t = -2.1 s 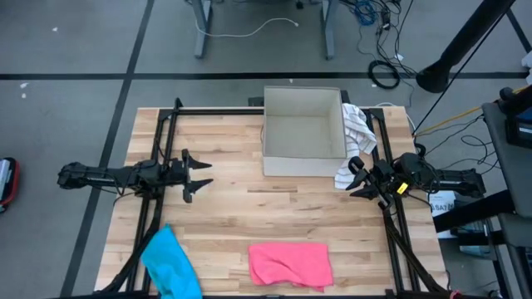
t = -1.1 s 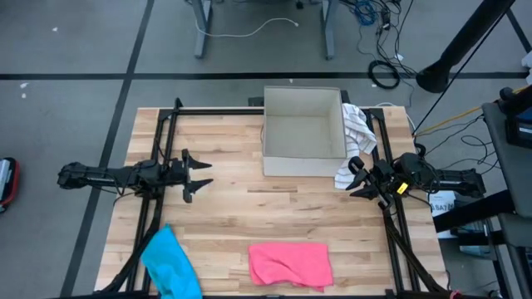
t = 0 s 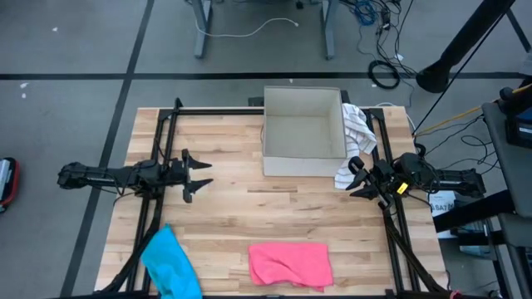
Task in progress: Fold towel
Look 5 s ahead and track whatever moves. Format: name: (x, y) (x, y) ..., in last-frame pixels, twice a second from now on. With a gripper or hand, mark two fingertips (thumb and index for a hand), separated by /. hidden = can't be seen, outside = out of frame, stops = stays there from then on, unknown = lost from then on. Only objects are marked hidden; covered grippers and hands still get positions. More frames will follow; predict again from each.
passerby's hand: outside outside outside (298, 8)/(293, 18) (211, 4)/(206, 12) outside outside outside outside outside outside
robot's left gripper: (212, 166)/(213, 181) (206, 154)/(208, 169) (142, 128)/(139, 145) (150, 112)/(150, 133) (224, 140)/(226, 158) (229, 167)/(229, 183) (231, 184)/(231, 198) (225, 197)/(225, 210) stops
robot's right gripper: (349, 194)/(345, 189) (349, 194)/(345, 189) (349, 194)/(345, 189) (348, 194)/(345, 190) (348, 194)/(345, 190) (348, 194)/(345, 189) (363, 188)/(360, 183) (363, 164)/(362, 158) (373, 163)/(370, 156) (319, 195)/(316, 190) (308, 254)/(304, 250)

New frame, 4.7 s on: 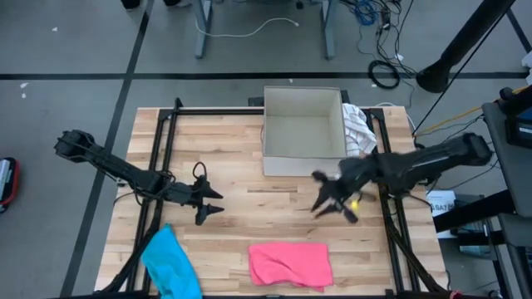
pink towel: (291, 264) (291, 264) (291, 264) (290, 264) (287, 264) (282, 246) (281, 221) (284, 232) (287, 242) (288, 248) (288, 248)
robot's left gripper: (223, 198)/(224, 210) (223, 198)/(224, 210) (223, 196)/(224, 209) (224, 195)/(225, 208) (225, 195)/(226, 207) (231, 191)/(230, 205) (231, 191)/(230, 205) (235, 194)/(235, 208) (255, 198)/(255, 211) (263, 201)/(264, 214) (267, 199)/(267, 212)
robot's right gripper: (313, 220)/(310, 216) (306, 268)/(302, 265) (301, 278)/(297, 275) (296, 275)/(294, 272) (294, 272)/(294, 272) (284, 238)/(284, 238) (293, 232)/(293, 232) (306, 263)/(300, 253) (293, 229)/(290, 218) (281, 219)/(280, 210) (271, 220)/(270, 211)

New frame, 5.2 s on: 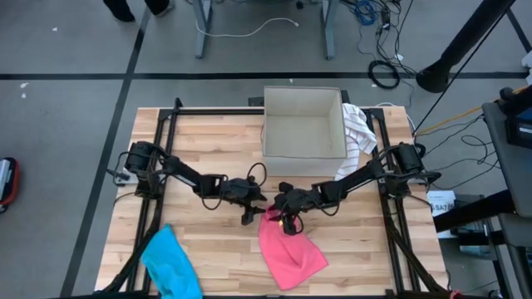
pink towel: (288, 248) (289, 245) (290, 241) (288, 229) (283, 204) (283, 203) (284, 209) stops
robot's left gripper: (267, 201)/(267, 212) (267, 203)/(266, 212) (269, 205)/(269, 206) (261, 181)/(261, 181) (236, 194)/(236, 194) (242, 237)/(242, 237) (249, 229)/(249, 229) (255, 199)/(255, 199) (255, 193)/(255, 195) (256, 196)/(256, 204) (254, 221)/(253, 229)
robot's right gripper: (269, 218)/(268, 210) (271, 214)/(271, 214) (277, 216)/(277, 216) (307, 193)/(307, 193) (323, 208)/(323, 208) (313, 251)/(313, 251) (310, 246)/(310, 246) (318, 216)/(318, 216) (320, 214)/(321, 207) (318, 227)/(318, 216) (317, 226)/(316, 217)

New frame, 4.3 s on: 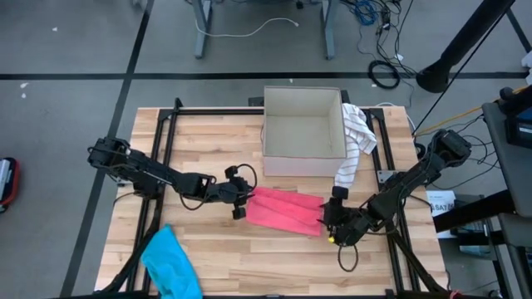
robot's left gripper: (254, 188)/(255, 195) (255, 219)/(253, 227) (256, 219)/(255, 227) (255, 221)/(253, 228) (254, 221)/(252, 228) (253, 220)/(252, 227) (256, 218)/(254, 226) (271, 210)/(270, 218) (285, 219)/(284, 226) (289, 222)/(287, 230) (291, 231)/(288, 239)
robot's right gripper: (317, 219)/(318, 208) (319, 228)/(318, 219) (314, 221)/(314, 216) (317, 196)/(317, 196) (320, 195)/(321, 190) (319, 208)/(321, 199) (315, 235)/(315, 226) (315, 235)/(315, 227) (312, 232)/(312, 232) (302, 229)/(302, 229) (292, 229)/(292, 229)

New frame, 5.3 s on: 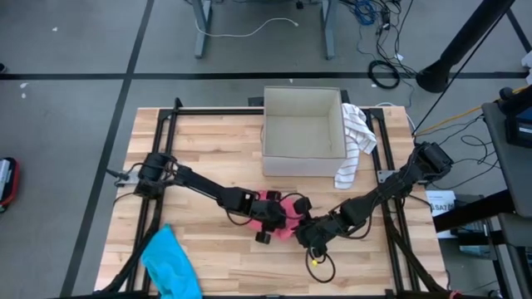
pink towel: (276, 214) (275, 214) (276, 214) (276, 214) (277, 214) (277, 213) (277, 214) (277, 214) (278, 220) (283, 235) (282, 233)
robot's left gripper: (283, 218)/(281, 226) (290, 225)/(289, 234) (289, 216)/(290, 231) (290, 219)/(291, 229) (289, 223)/(289, 223) (290, 222)/(290, 222) (291, 226)/(291, 226) (290, 227)/(290, 227) (287, 238)/(287, 238) (278, 266)/(278, 266) (277, 239)/(277, 239)
robot's right gripper: (292, 230)/(292, 230) (292, 224)/(292, 224) (291, 224)/(291, 224) (289, 222)/(289, 222) (299, 228)/(297, 219) (299, 230)/(298, 218) (299, 231)/(297, 221) (306, 231)/(305, 225) (311, 229)/(311, 229) (314, 255)/(314, 255) (302, 224)/(302, 224)

